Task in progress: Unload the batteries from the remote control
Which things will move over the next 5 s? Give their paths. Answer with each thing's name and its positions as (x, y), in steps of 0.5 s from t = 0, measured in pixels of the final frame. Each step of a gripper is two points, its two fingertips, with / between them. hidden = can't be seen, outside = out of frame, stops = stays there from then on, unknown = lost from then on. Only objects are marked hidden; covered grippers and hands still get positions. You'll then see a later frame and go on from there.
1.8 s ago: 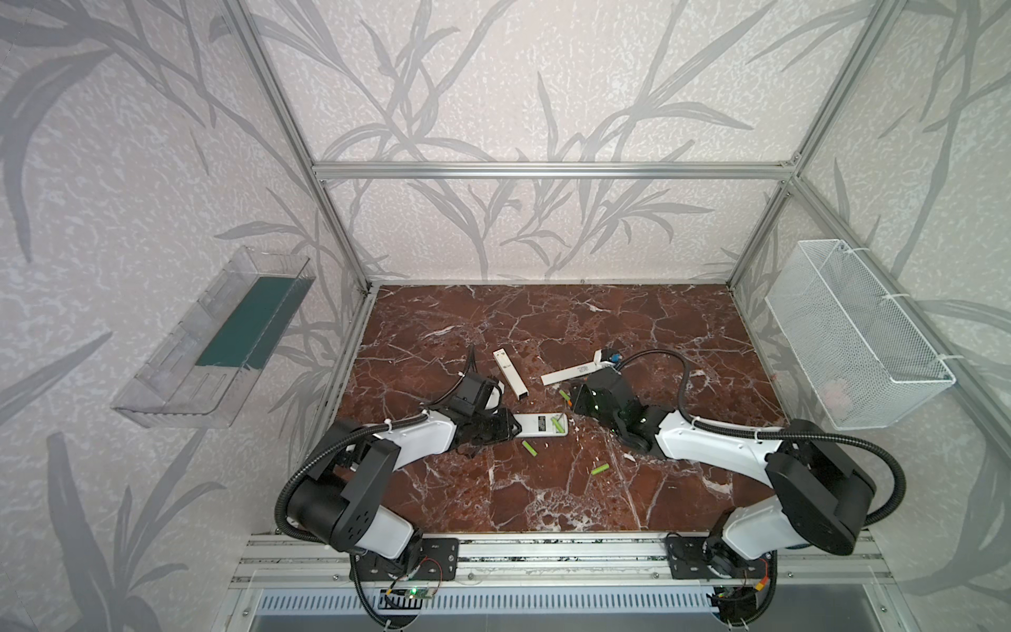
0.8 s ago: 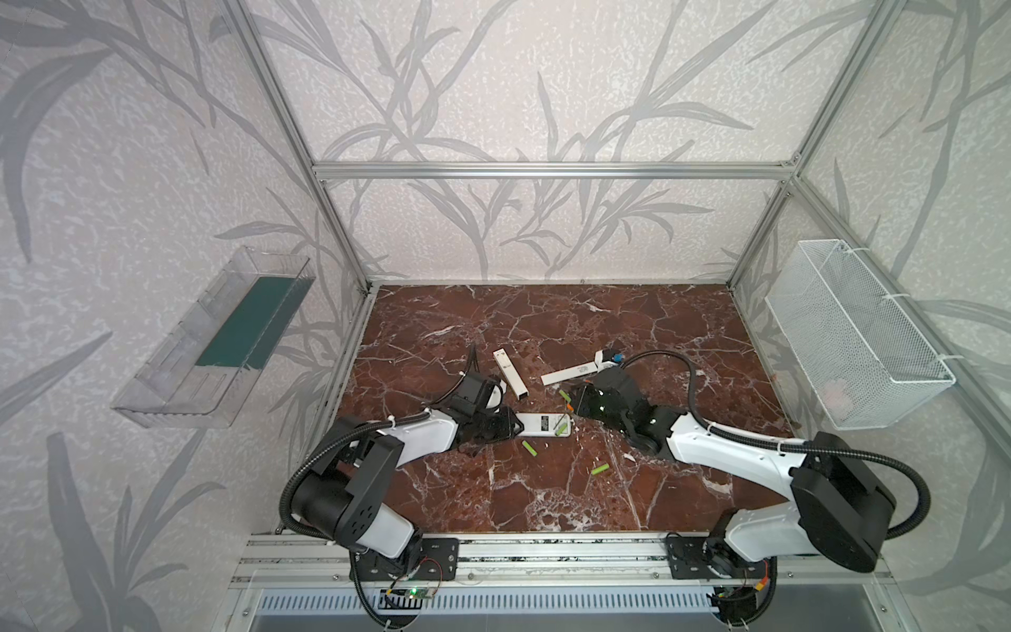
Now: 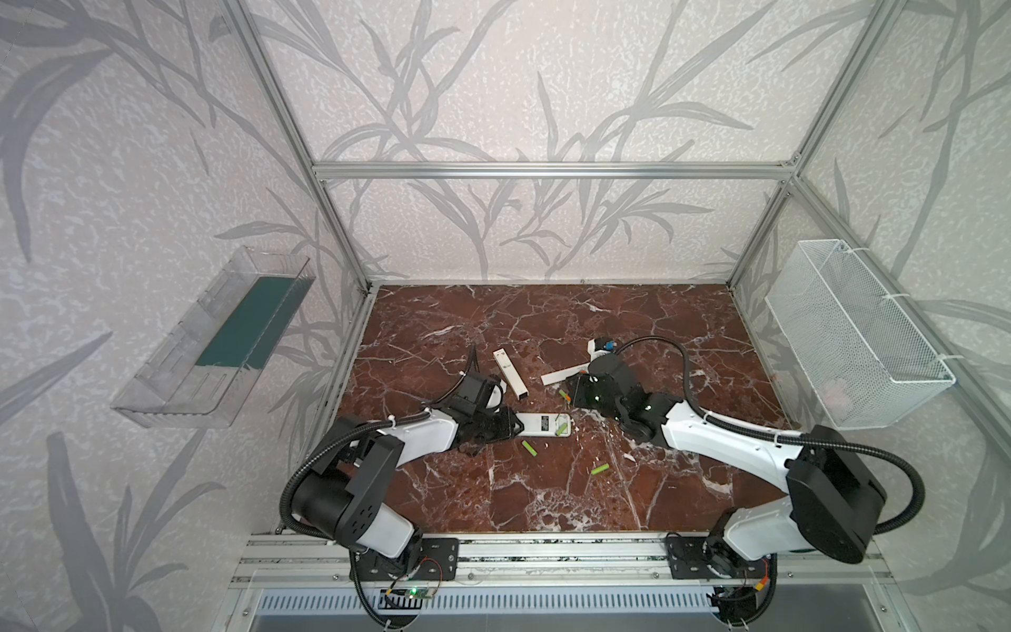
green battery: (562, 425) (567, 427) (572, 433) (600, 432) (625, 429) (643, 424) stops
orange-handled screwdriver: (570, 395) hidden hidden hidden hidden hidden (648, 406) (654, 393) (675, 398) stops
robot's left gripper: (517, 429)/(526, 428) (517, 429)/(526, 428) (517, 429)/(526, 427) (515, 432)/(523, 430) (510, 435)/(518, 433) (508, 435)/(517, 434) (508, 436)/(516, 434) (506, 430)/(514, 428) (492, 422)/(501, 420) (484, 415)/(493, 413) (474, 403)/(486, 402)
robot's right gripper: (568, 380)/(576, 381) (567, 388)/(576, 388) (569, 394)/(578, 393) (571, 397)/(580, 396) (605, 374)/(615, 373) (649, 382)/(659, 382) (640, 394)/(650, 395) (645, 373)/(655, 372) (665, 388)/(675, 386) (661, 393)/(677, 390) (662, 384)/(680, 382)

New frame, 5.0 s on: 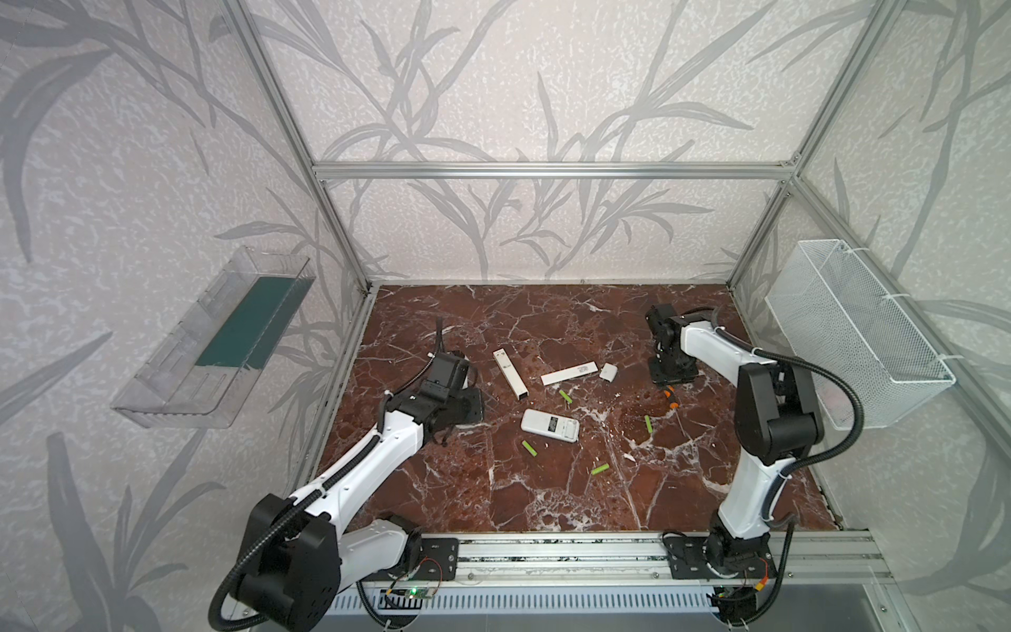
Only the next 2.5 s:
robot's left gripper: (474, 403)/(486, 402) (417, 351)/(459, 351) (393, 366)/(434, 361) stops
robot's right gripper: (662, 384)/(680, 382) (675, 347)/(708, 348) (670, 367)/(713, 369) (660, 371)/(701, 372) (659, 373)/(699, 374) (656, 364)/(696, 364)

